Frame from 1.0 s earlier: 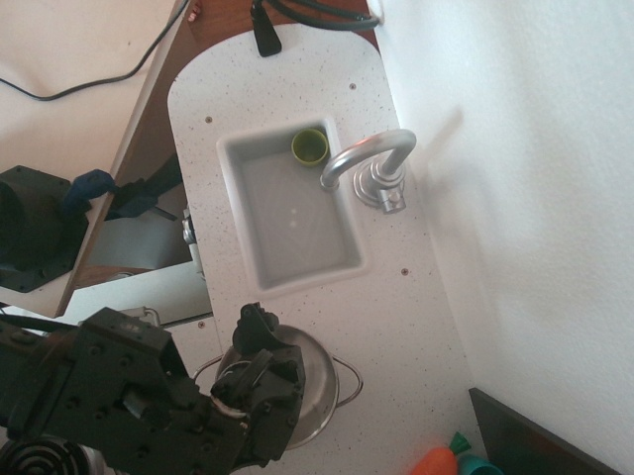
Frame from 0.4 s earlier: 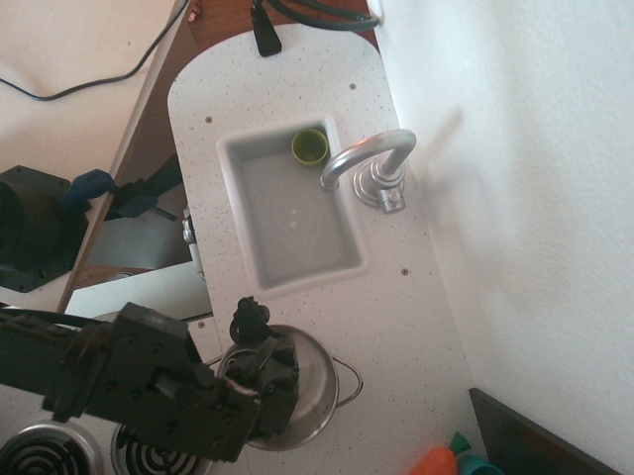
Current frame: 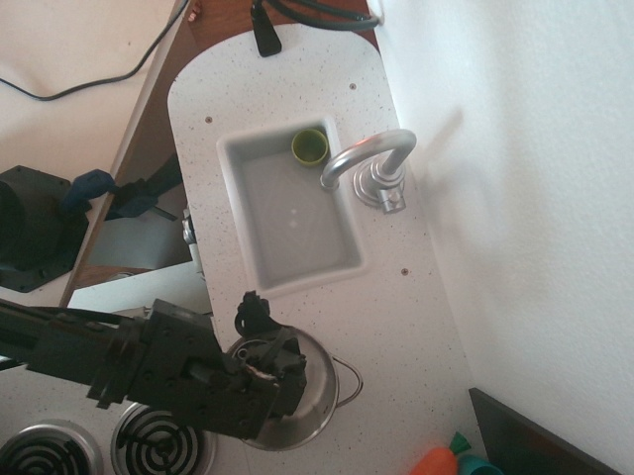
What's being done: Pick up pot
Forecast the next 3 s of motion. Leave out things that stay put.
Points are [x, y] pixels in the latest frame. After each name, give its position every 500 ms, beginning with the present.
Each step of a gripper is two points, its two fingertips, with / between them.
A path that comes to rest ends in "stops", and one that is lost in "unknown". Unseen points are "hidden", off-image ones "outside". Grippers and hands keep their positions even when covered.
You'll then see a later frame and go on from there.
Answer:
steel pot: [277, 386] [277, 386] [275, 385] [274, 387] [277, 391] [284, 393] [288, 411]
black robot gripper: [278, 326]/[299, 376] [281, 325]/[300, 371] [284, 324]/[294, 350] [286, 329]/[291, 341] [288, 332]/[291, 341] [294, 334]/[296, 343] [291, 344]/[294, 354]

